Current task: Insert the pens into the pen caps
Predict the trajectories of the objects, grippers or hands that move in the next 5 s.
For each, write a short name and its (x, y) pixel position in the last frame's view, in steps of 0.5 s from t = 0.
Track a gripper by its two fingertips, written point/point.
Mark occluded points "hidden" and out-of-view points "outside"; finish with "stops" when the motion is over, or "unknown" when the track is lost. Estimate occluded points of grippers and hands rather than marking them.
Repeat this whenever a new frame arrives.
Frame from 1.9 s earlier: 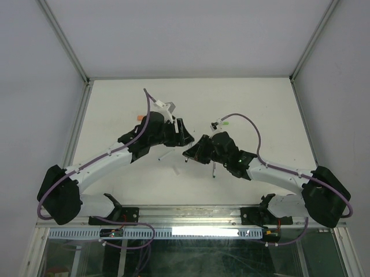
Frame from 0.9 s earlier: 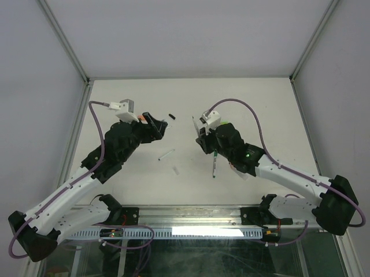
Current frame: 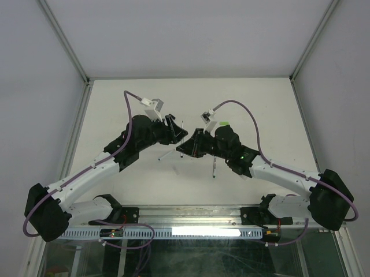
white pen with black end: (182, 139) (182, 140) (181, 141) (190, 146) (199, 152) (204, 153) (210, 155) (216, 156) (219, 159) stops
black pen cap: (172, 117) (172, 117) (172, 117) hidden hidden hidden hidden (172, 117) (172, 117) (173, 118) (182, 131)
robot's left gripper: (178, 131)/(187, 132) (183, 131)/(184, 131) (183, 132)/(184, 132) (178, 133)/(185, 132) (173, 133)/(183, 132) (170, 122)/(181, 121) (167, 117)/(177, 115) (168, 115)/(177, 114) (169, 118)/(176, 117) (171, 117)/(173, 117) (183, 129)/(184, 130)
robot's right gripper: (177, 148)/(178, 148) (175, 149)/(178, 149) (174, 143)/(178, 142) (177, 142)/(177, 142) (195, 152)/(195, 152) (208, 153)/(209, 153) (212, 156)/(212, 156) (213, 157)/(214, 157) (216, 159)/(216, 159) stops

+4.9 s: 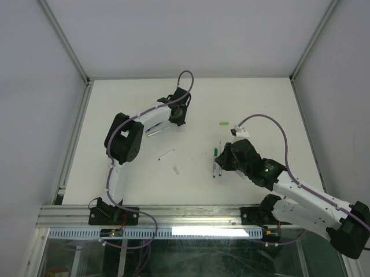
black pen cap: (180, 123) (187, 155) hidden (186, 159) stops
robot's left gripper: (179, 123)/(181, 124) (186, 159)/(189, 161) (181, 161)/(188, 166) (179, 161)/(184, 164) (178, 157)/(183, 160) (177, 152)/(183, 155) (178, 150)/(183, 153) (181, 146)/(186, 149) (183, 143)/(189, 146) (179, 148)/(189, 148) (182, 157)/(192, 154)

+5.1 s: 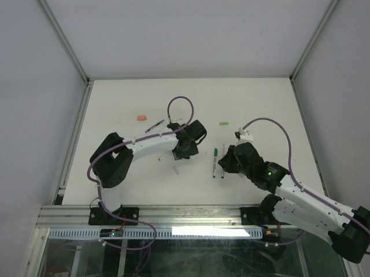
black pen cap: (186, 156) (186, 156) hidden hidden hidden (183, 154) (182, 153) (182, 153) stops
robot's left gripper: (181, 157)/(191, 154) (181, 160)/(190, 157) (183, 159)/(185, 159) (183, 157)/(186, 157) (179, 157)/(186, 158) (179, 154)/(189, 152) (178, 156)/(186, 154) (178, 155)/(184, 153) (178, 152)/(181, 152) (175, 149)/(181, 150) (179, 150)/(181, 150)

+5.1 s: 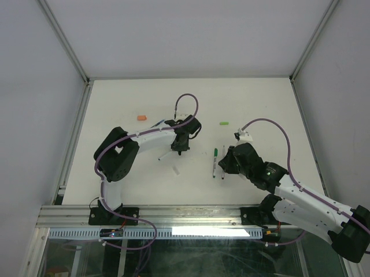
white pen with black end: (224, 162) (222, 162) (219, 162) (219, 162) (218, 162) (214, 166) (205, 173) (196, 178) (192, 179) stops
black pen cap: (180, 151) (182, 153) (185, 158) (187, 162) (187, 162) (189, 161) (191, 160) stops
robot's left gripper: (179, 150)/(181, 150) (182, 151)/(184, 151) (187, 157)/(189, 158) (187, 160)/(191, 162) (188, 160)/(189, 161) (189, 160)/(191, 161) (191, 157)/(193, 157) stops
robot's right gripper: (221, 163)/(221, 163) (220, 163)/(220, 163) (217, 163)/(217, 163) (216, 163)/(216, 163) (216, 163)/(216, 163) (212, 166)/(212, 166) (201, 177)/(201, 177) (192, 182)/(193, 182) (188, 182)/(188, 182) stops

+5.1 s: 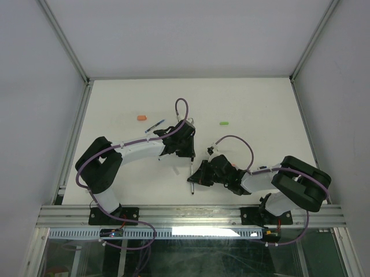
white pen with black end: (192, 178) (193, 178) (193, 177) (193, 177) (193, 176) (192, 174) (193, 171) (193, 168) (193, 159) (192, 150) (189, 141)
black pen cap: (192, 158) (192, 158) (193, 159) (193, 159) (193, 159) (193, 159) (193, 158) (195, 156) (193, 147) (190, 135) (187, 126)
robot's left gripper: (192, 155)/(194, 155) (192, 156)/(194, 156) (193, 156)/(195, 156) (193, 156)/(195, 156) (193, 157)/(194, 157) (193, 157)/(195, 157) (193, 157)/(195, 157) (192, 156)/(195, 156) (188, 151)/(196, 151) (180, 126)/(194, 125) (179, 117)/(192, 117)
robot's right gripper: (189, 180)/(189, 180) (189, 179)/(189, 179) (189, 179)/(189, 179) (189, 179)/(189, 179) (189, 178)/(189, 178) (189, 176)/(189, 176) (189, 174)/(189, 174) (190, 170)/(190, 170) (192, 166)/(192, 166) (188, 151)/(189, 151) (183, 138)/(184, 137)

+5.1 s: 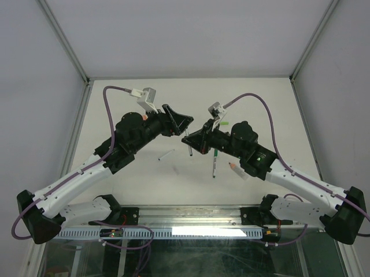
white pen with black end: (188, 139) (188, 142) (188, 143) (187, 142) (185, 125) (185, 111) (181, 99) (187, 107) (198, 118) (211, 132) (212, 153)
black pen cap: (186, 125) (184, 128) (184, 128) (184, 127) (182, 110) (180, 96) (176, 84) (184, 91) (197, 102) (214, 114) hidden
robot's left gripper: (181, 117)/(192, 117) (182, 115)/(190, 115) (184, 115)/(189, 115) (186, 115)/(188, 116) (187, 100)/(189, 100) (184, 86)/(187, 86) (181, 77)/(184, 78) (184, 89)/(186, 89) (196, 119)/(202, 121) (177, 117)/(186, 118) (169, 127)/(181, 127)
robot's right gripper: (183, 138)/(183, 138) (182, 141)/(182, 141) (182, 142)/(182, 141) (182, 140)/(182, 140) (181, 123)/(181, 123) (182, 107)/(182, 107) (179, 96)/(179, 95) (181, 104)/(181, 104) (192, 116)/(193, 116) (210, 132)/(211, 132) (212, 153)/(212, 153)

